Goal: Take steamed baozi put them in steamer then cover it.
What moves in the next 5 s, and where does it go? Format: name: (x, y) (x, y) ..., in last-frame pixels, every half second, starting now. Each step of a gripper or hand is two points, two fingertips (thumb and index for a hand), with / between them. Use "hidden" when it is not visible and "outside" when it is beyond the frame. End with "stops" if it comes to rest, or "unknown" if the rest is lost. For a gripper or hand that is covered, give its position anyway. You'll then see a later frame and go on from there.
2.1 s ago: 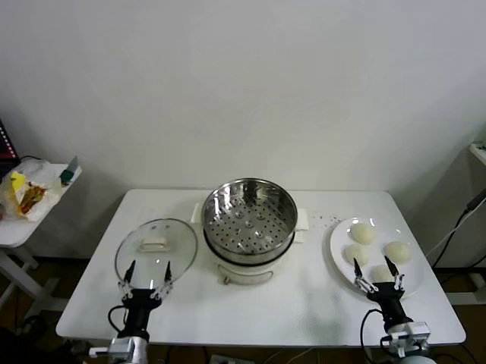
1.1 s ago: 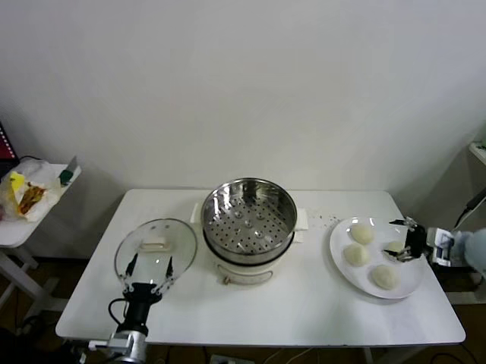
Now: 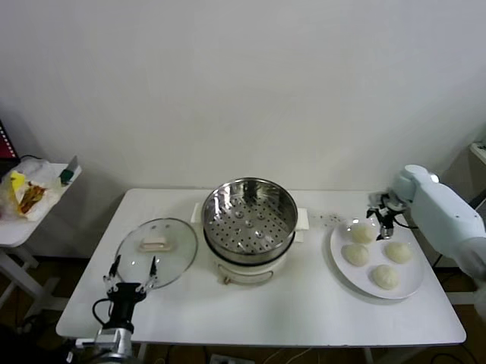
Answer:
white steamed baozi: (362, 233) (362, 233) (361, 232) (357, 216) (328, 181) (281, 169) (256, 191) (251, 206) stops
plastic bag of wrapped food: (30, 190) (30, 190) (30, 190) (30, 190) (30, 190) (30, 190) (30, 190) (30, 190) (31, 189) (27, 184) (20, 178)
left gripper: (120, 255)/(155, 256) (113, 256)/(148, 256) (110, 259)/(145, 258) (106, 263)/(142, 261) (104, 268)/(140, 267) (106, 271)/(141, 269) (104, 271)/(140, 269) (101, 274)/(138, 272) (101, 275)/(138, 273) stops
right gripper: (377, 240)/(367, 217) (370, 242)/(359, 221) (369, 242)/(359, 222) (364, 225)/(353, 207) (337, 188)/(321, 172) (293, 171)/(271, 160) (269, 190)/(244, 185) (265, 203)/(237, 200) (274, 195)/(244, 190) (304, 195)/(281, 179) (346, 227)/(334, 202)
human hand: outside outside outside outside outside outside outside outside outside (19, 190)/(39, 206) (23, 188)/(36, 193)

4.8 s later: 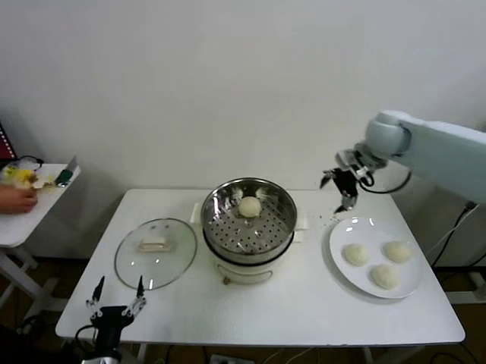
white steamed baozi: (356, 255) (356, 255) (356, 255) (351, 249) (331, 221) (311, 193) (287, 175) (246, 198) (229, 214) (228, 224) (227, 227)
left gripper: (104, 276)/(141, 275) (100, 277)/(137, 276) (96, 280)/(134, 279) (98, 282)/(135, 280) (103, 283)/(140, 282) (108, 284)/(146, 284) (112, 285)/(150, 286) (113, 286)/(150, 286) (112, 287)/(149, 287) (110, 288)/(148, 288) (108, 288)/(145, 288)
right gripper: (334, 212)/(320, 188) (358, 247)/(349, 222) (363, 265)/(355, 241) (354, 260)/(348, 237) (333, 232)/(329, 210) (312, 204)/(309, 182) (287, 186)/(286, 165) (248, 209)/(244, 187) (234, 221)/(229, 198) (237, 226)/(230, 202) (279, 218)/(270, 193)

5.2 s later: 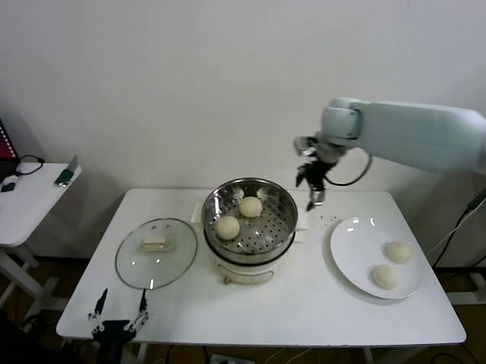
white steamed baozi: (385, 277) (385, 277) (385, 277) (384, 276) (379, 255) (363, 217) (315, 185) (269, 212) (253, 239) stops
plastic bag of wrapped food: hidden hidden hidden hidden hidden hidden hidden hidden hidden (19, 169) (32, 178)
left gripper: (106, 288)/(144, 288) (104, 286)/(143, 286) (104, 290)/(142, 289) (105, 292)/(143, 291) (106, 292)/(144, 292) (108, 294)/(146, 293) (113, 295)/(150, 295) (111, 297)/(149, 297) (106, 301)/(144, 300) stops
right gripper: (307, 211)/(296, 187) (377, 253)/(366, 226) (392, 281)/(382, 254) (390, 288)/(381, 262) (382, 267)/(373, 244) (369, 227)/(354, 209) (326, 188)/(302, 179) (282, 209)/(256, 208) (267, 235)/(239, 236) (273, 226)/(239, 228) (301, 218)/(272, 213)
human hand: outside outside outside outside outside outside outside outside outside (5, 184)/(23, 189) (9, 195)/(31, 199)

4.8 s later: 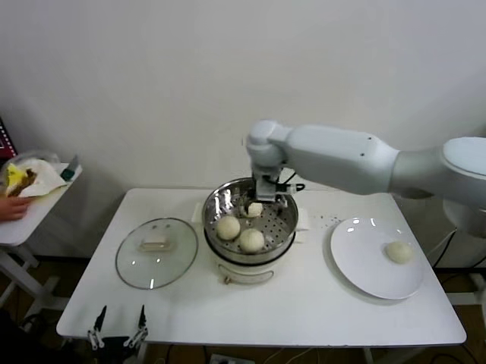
white steamed baozi: (398, 252) (398, 252) (398, 252) (398, 252) (398, 252) (397, 250) (380, 220) (348, 203) (311, 207) (275, 210) (272, 219)
plastic bag of wrapped food: (31, 176) (34, 182) (36, 188) stops
left gripper: (106, 305)/(144, 304) (108, 301)/(146, 301) (110, 297)/(148, 297) (107, 298)/(146, 298) (106, 300)/(144, 299) (106, 300)/(144, 300) (113, 297)/(151, 297) (120, 293)/(158, 294) (124, 291)/(162, 293) stops
right gripper: (279, 212)/(246, 213) (334, 226)/(312, 213) (389, 239)/(378, 213) (399, 253)/(389, 228) (404, 262)/(395, 238) (401, 262)/(394, 239) (382, 232)/(378, 210) (348, 215)/(347, 193) (313, 218)/(311, 195) (277, 222)/(276, 198) (274, 231)/(272, 206)

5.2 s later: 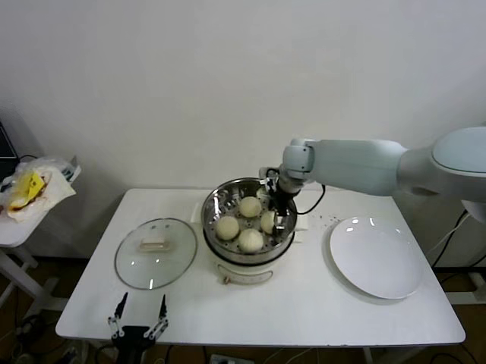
glass lid with white handle: (156, 253) (156, 253) (156, 253) (156, 253) (156, 253) (156, 253) (156, 253) (156, 253) (155, 253) (152, 253) (140, 244)
left gripper: (127, 292)/(165, 294) (127, 288)/(165, 290) (124, 278)/(161, 283) (121, 268)/(158, 276) (118, 259)/(155, 269) (135, 242)/(152, 262) (142, 233)/(152, 255) (147, 225)/(153, 248) (150, 222)/(153, 243) (150, 225)/(151, 242) (140, 216)/(138, 233)
right gripper: (273, 234)/(270, 209) (279, 221)/(274, 195) (290, 205)/(295, 183) (302, 190)/(317, 171) (314, 174)/(338, 158) (341, 202)/(369, 194) (355, 219)/(384, 214) (365, 233)/(395, 231) (370, 242)/(401, 241) stops

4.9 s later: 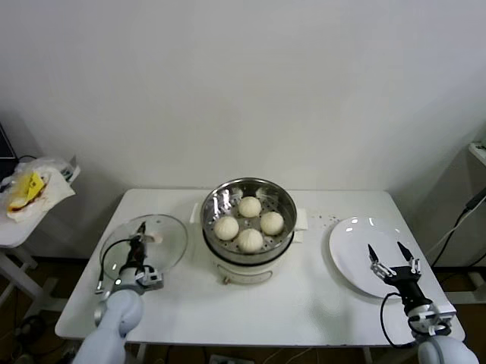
glass lid with white handle: (144, 249) (123, 226) (148, 213) (201, 205) (245, 202) (248, 212) stops
left gripper: (144, 221)/(143, 238) (122, 197)/(120, 214) (145, 182)/(144, 200) (199, 175)/(198, 193) (243, 172)/(244, 189) (248, 181)/(249, 199) (248, 185)/(249, 201) (247, 184)/(249, 202) (236, 182)/(241, 204) (213, 184)/(225, 209) (123, 220)/(153, 232)
right gripper: (368, 243)/(398, 241) (368, 239)/(397, 235) (369, 237)/(398, 232) (373, 235)/(402, 231) (375, 234)/(405, 231) (375, 235)/(405, 231) (375, 236)/(404, 231) (375, 235)/(404, 230) (375, 234)/(404, 229) (374, 232)/(402, 227) (369, 236)/(398, 231)

